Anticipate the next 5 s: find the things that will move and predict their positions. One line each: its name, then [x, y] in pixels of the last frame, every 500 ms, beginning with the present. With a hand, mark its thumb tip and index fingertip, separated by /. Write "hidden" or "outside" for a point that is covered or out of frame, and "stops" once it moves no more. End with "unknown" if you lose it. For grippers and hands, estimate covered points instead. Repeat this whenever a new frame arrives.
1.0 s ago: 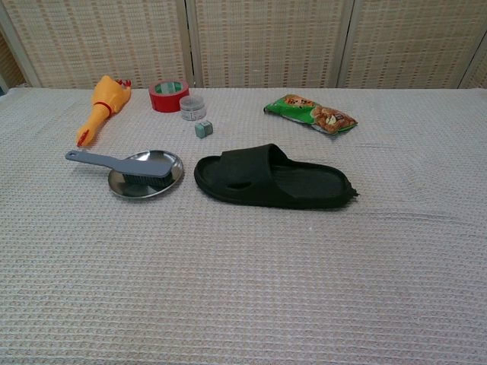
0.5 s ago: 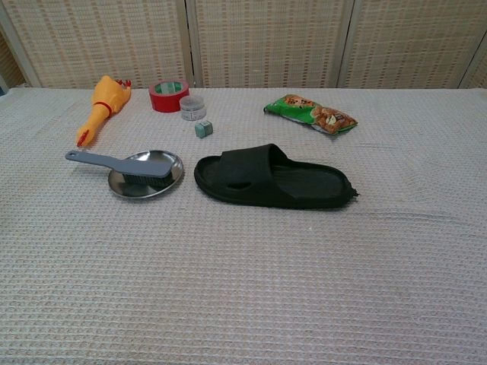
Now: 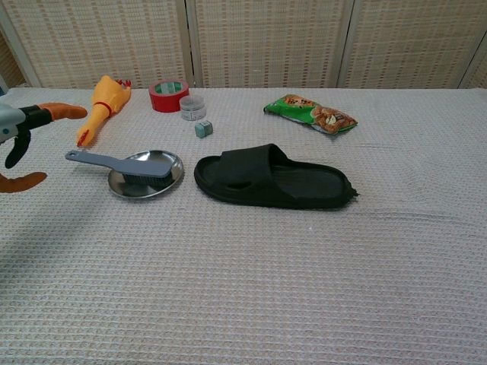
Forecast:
grey scrub brush: [124, 167] [124, 167] [124, 167] [123, 167] [120, 166] [118, 158] [122, 144] [140, 137] [175, 146] [200, 154] [198, 151]
left robot hand: [46, 176]/[86, 113] [101, 173]/[135, 126] [122, 179]/[151, 146] [130, 180]/[153, 157] [130, 177]/[148, 159] [128, 169]/[145, 150] [130, 155]/[147, 135] [148, 148]/[164, 127] [184, 157]/[200, 137] [208, 165]/[224, 144] [207, 161]/[221, 141]
right robot hand: outside outside outside outside outside outside [412, 200]/[355, 157] [362, 217]/[311, 187] stops

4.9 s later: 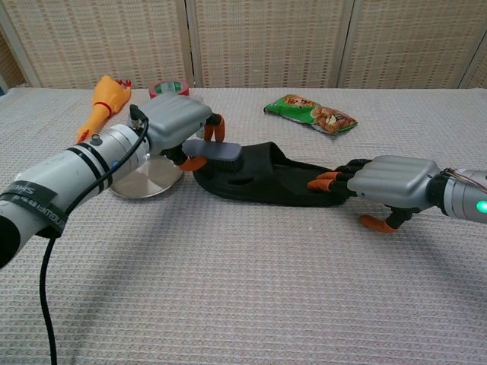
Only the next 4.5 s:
grey scrub brush: [196, 151] [202, 153] [212, 153] [201, 153] [183, 151] [152, 153] [132, 163] stops
black slipper: [271, 176] [275, 175] [275, 176] [278, 175] [282, 175] stops
left robot hand: [205, 160]/[220, 141] [212, 162]/[227, 142] [223, 163]/[237, 142] [212, 161]/[226, 142] [195, 158]/[208, 138] [163, 163]/[178, 143] [139, 176]/[163, 147] [131, 173]/[167, 123] [120, 165]/[157, 107] outside
right robot hand: [361, 219]/[308, 186] [363, 217]/[311, 185] [364, 218]/[312, 186] [368, 217]/[315, 185] [372, 216]/[319, 184] [375, 215]/[321, 183] [384, 212]/[322, 169] [424, 196]/[351, 125] [466, 179]/[389, 90] outside

